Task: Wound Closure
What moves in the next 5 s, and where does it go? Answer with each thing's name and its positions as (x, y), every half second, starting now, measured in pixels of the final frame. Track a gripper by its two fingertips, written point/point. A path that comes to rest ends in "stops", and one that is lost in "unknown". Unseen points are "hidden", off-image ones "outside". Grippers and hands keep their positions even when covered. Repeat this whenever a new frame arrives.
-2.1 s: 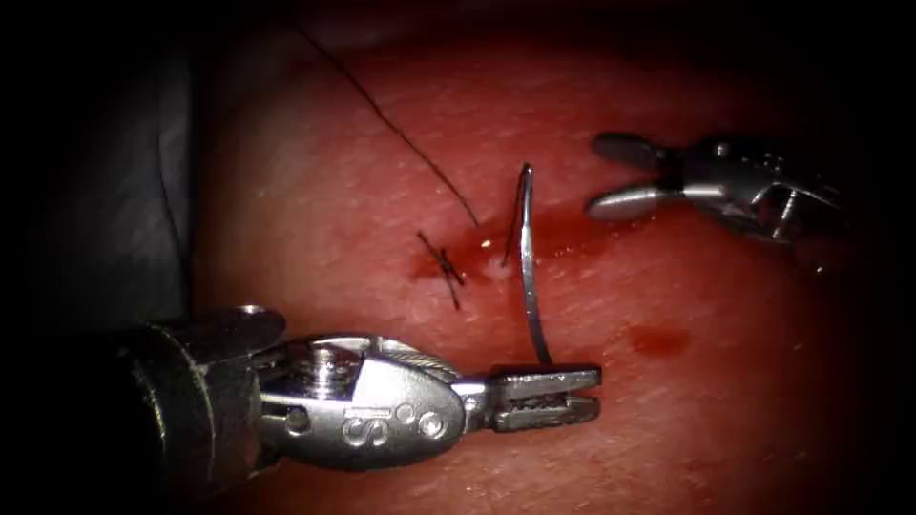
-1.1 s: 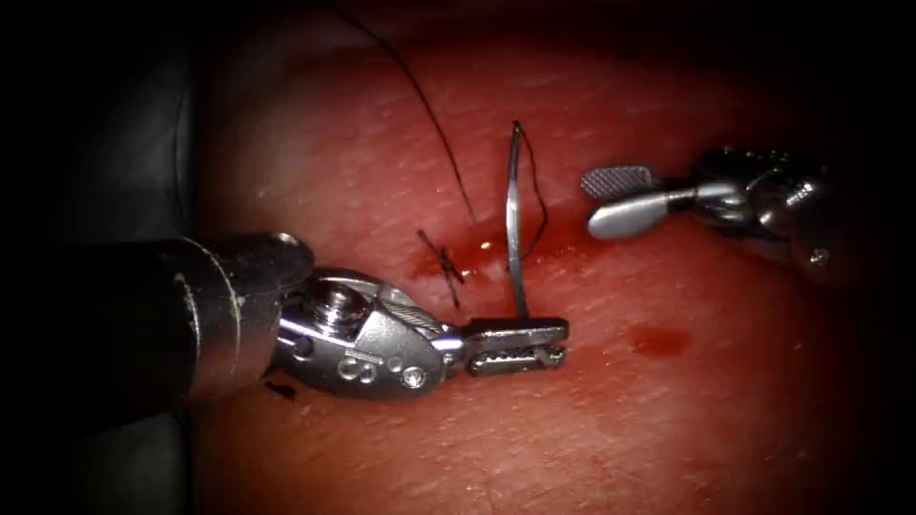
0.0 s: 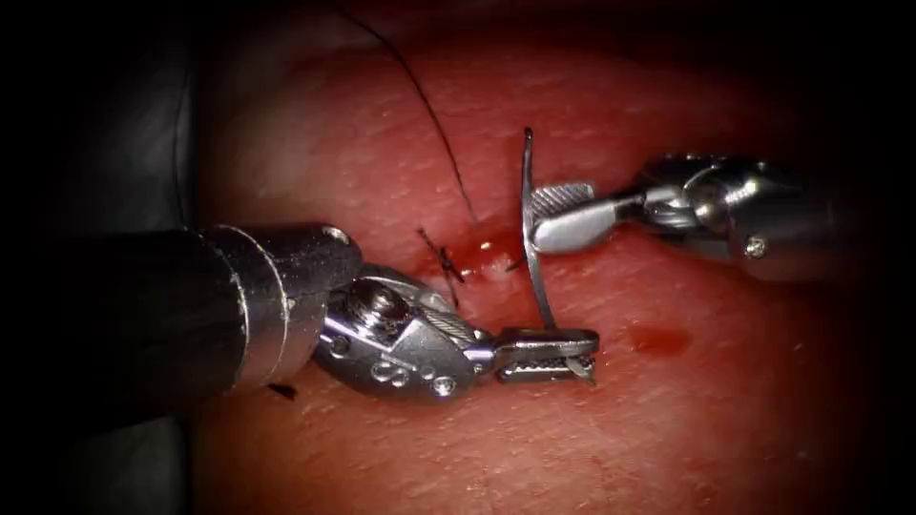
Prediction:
curved suture needle: (534, 260) (537, 264) (539, 267) (548, 275) (550, 260) (547, 231) (540, 224) (537, 223) (535, 229) (519, 210) (499, 194)
long black suture thread: (452, 160) (452, 160) (452, 160) (453, 161) (454, 163) (453, 163) (452, 163) (451, 163) (442, 163) (435, 163) (430, 163)
left gripper: (597, 340)/(594, 368) (600, 345)/(598, 372) (601, 340)/(595, 379) (581, 299)/(566, 414) (518, 289)/(514, 398) (483, 276)/(483, 295) (509, 264)/(508, 280) (506, 258)/(503, 269) (498, 260)/(493, 269) (488, 260)/(484, 268) (480, 264)/(474, 274)
right gripper: (528, 202)/(534, 239) (503, 206)/(514, 242) (497, 223)/(514, 252) (511, 227)/(518, 239) (516, 199)/(521, 216) (516, 159)/(522, 181) (513, 145)/(518, 171) (510, 142)/(515, 169) (507, 147)/(511, 174) (496, 130)/(501, 156) (482, 112)/(485, 137)

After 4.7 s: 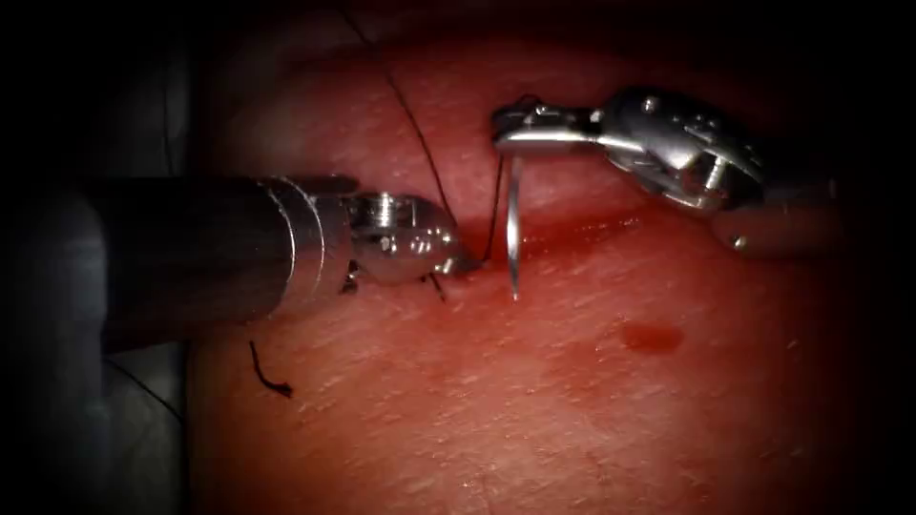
curved suture needle: (512, 197) (490, 192) (483, 191) (477, 193) (476, 207) (477, 226) (477, 230) (481, 222) stops
long black suture thread: (432, 163) (428, 163) (420, 162) (414, 162) (415, 164) (419, 166) (428, 165) (438, 160) stops
left gripper: (482, 260)/(478, 269) (478, 266)/(471, 278) (477, 262)/(466, 288) (477, 259)/(462, 296) (476, 259)/(459, 295) (474, 254)/(458, 291) (446, 253)/(441, 300) (480, 283)/(480, 332) (521, 326)/(520, 347) (521, 354)/(520, 367) (520, 361)/(519, 375)
right gripper: (492, 117)/(497, 143) (475, 109)/(477, 133) (470, 108)/(471, 133) (465, 110)/(465, 136) (460, 129)/(460, 155) (458, 161)/(458, 187) (456, 169)/(457, 195) (460, 156)/(460, 183) (457, 147)/(459, 175) (457, 146)/(458, 172) (455, 142)/(457, 167)

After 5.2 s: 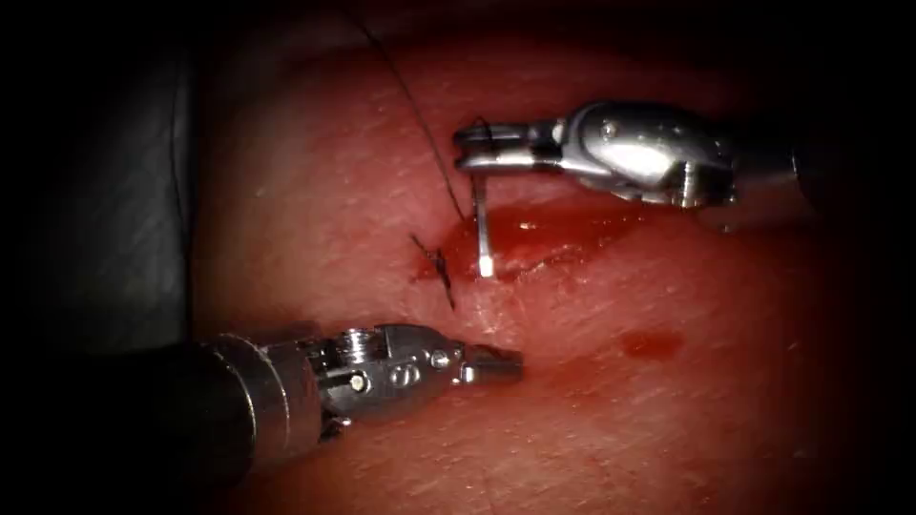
curved suture needle: (481, 217) (477, 217) (475, 216) (473, 219) (473, 222) (473, 224) (474, 226) (476, 224) (478, 223) (481, 228) (484, 247)
long black suture thread: (439, 157) (437, 157) (439, 157) (439, 157) (442, 156) (446, 154) (450, 150) (453, 143) stops
right gripper: (454, 139)/(457, 163) (447, 143)/(449, 167) (443, 139)/(446, 162) (439, 143)/(442, 165) (436, 151)/(439, 171) (435, 156)/(438, 174) (434, 162)/(437, 177) (438, 169)/(440, 181) (442, 176)/(444, 185) (447, 188)/(449, 196) (453, 226)/(455, 235)

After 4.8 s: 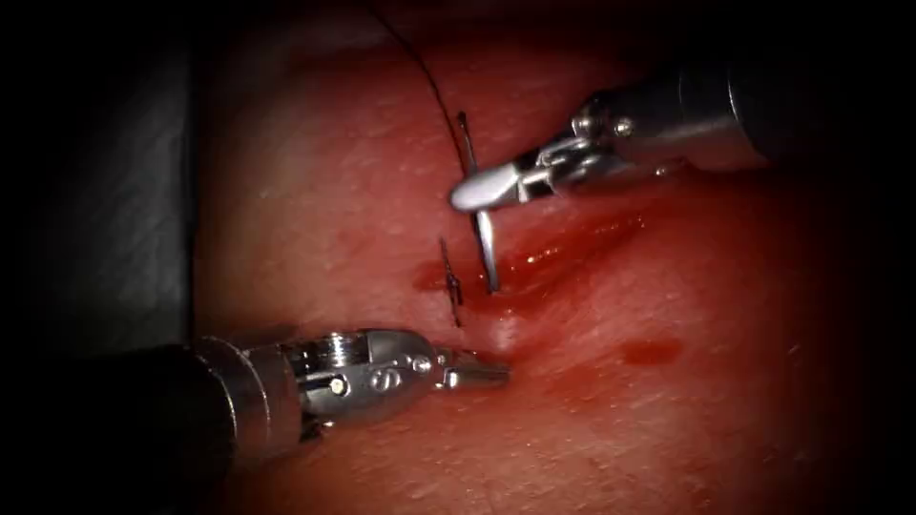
curved suture needle: (484, 232) (484, 269) (482, 269) (479, 249) (477, 239) (475, 233) (478, 239) (495, 283) (486, 300) (475, 319) (451, 348)
left gripper: (508, 369)/(507, 382) (508, 363)/(507, 375) (507, 363)/(505, 375) (494, 349)/(492, 386) (508, 313)/(508, 381) (544, 306)/(544, 339) (554, 310)/(557, 339) (515, 320)/(520, 351) (514, 320)/(516, 351) (506, 327)/(507, 358) (477, 357)/(476, 395)
right gripper: (451, 195)/(454, 203) (457, 273)/(458, 282) (452, 270)/(455, 279) (482, 205)/(488, 210) (524, 180)/(540, 185) (527, 178)/(544, 186) (537, 166)/(555, 203) (555, 249)/(560, 265) (516, 267)/(521, 282) (485, 282)/(490, 297) (483, 283)/(487, 299)

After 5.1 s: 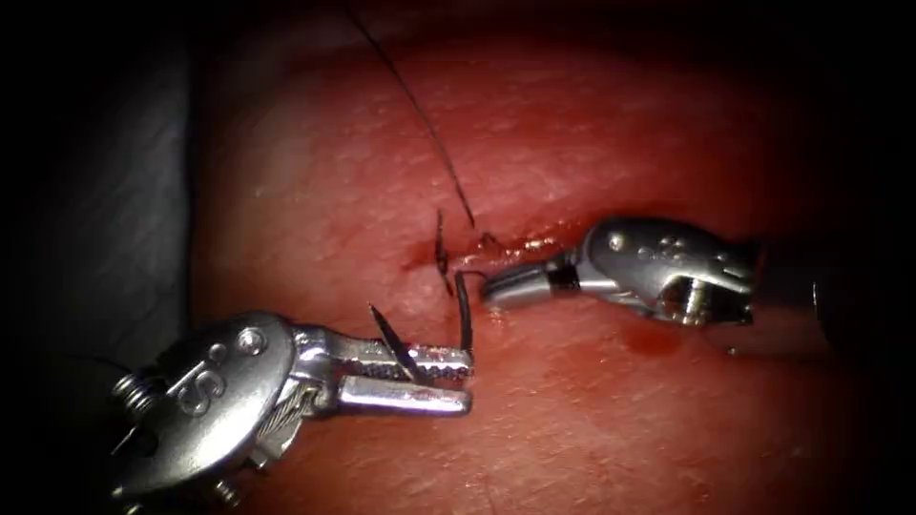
curved suture needle: (447, 353) (356, 326) (328, 306) (310, 292) (311, 274) (314, 251) (310, 253) (307, 259) (304, 268) (301, 278) (267, 305)
long black suture thread: (444, 152) (442, 179) (426, 179) (416, 178) (415, 170) (415, 162) (414, 162) (411, 181) (407, 214) (404, 246) (378, 261)
left gripper: (471, 363)/(469, 402) (359, 356)/(358, 411) (324, 377)/(324, 432) (302, 388)/(303, 444) (303, 366)/(305, 422) (305, 336)/(307, 391) (301, 338)/(302, 395) (300, 343)/(303, 396) (303, 350)/(307, 396) (305, 356)/(311, 396) (267, 394)/(273, 433)
right gripper: (482, 283)/(487, 299) (482, 283)/(487, 299) (502, 256)/(509, 314) (506, 241)/(514, 324) (486, 243)/(492, 327) (474, 244)/(479, 328) (475, 242)/(479, 329) (473, 286)/(477, 357) (470, 360)/(472, 405) (467, 433)/(468, 452) (468, 435)/(470, 448)

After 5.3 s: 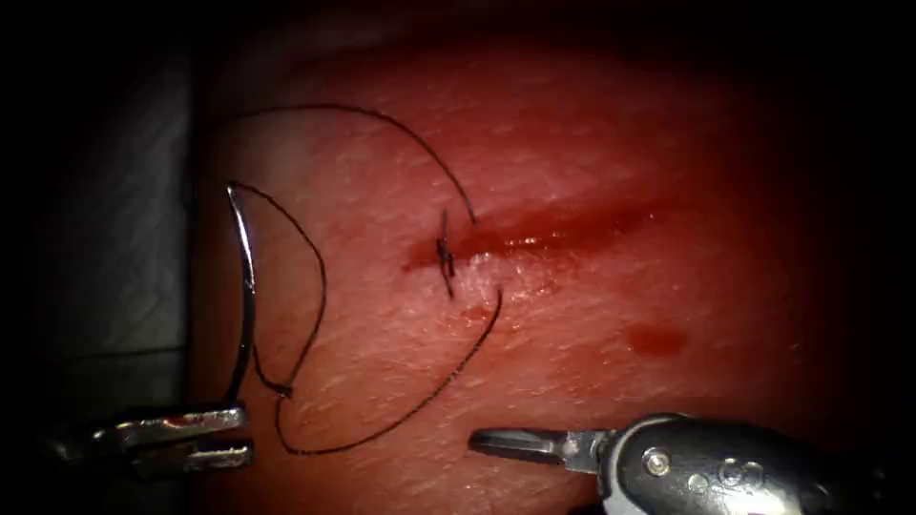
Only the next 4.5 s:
curved suture needle: (248, 322) (213, 293) (219, 290) (225, 287) (231, 278) (236, 267) (235, 265) (231, 271) stops
long black suture thread: (362, 270) (351, 256) (351, 250) (352, 243) (359, 254) (373, 280) (380, 311) (362, 318) stops
short black thread scrap: (268, 378) (268, 378) (275, 368) (283, 359) (298, 350) (322, 349) (341, 353) (300, 320) (272, 324) (269, 329)
left gripper: (245, 416)/(250, 455) (206, 382)/(213, 421) (214, 377)/(221, 415) (222, 372)/(229, 410) (228, 359)/(236, 396) (233, 342)/(241, 380) (234, 342)/(240, 379) (227, 349)/(237, 386) stops
right gripper: (469, 436)/(471, 445) (507, 273)/(510, 378) (502, 280)/(504, 347) (497, 286)/(499, 316) (504, 339)/(505, 354) (512, 428)/(513, 442) (499, 508)/(502, 513) (509, 443)/(513, 487) (524, 268)/(527, 368) (472, 252)/(477, 340)

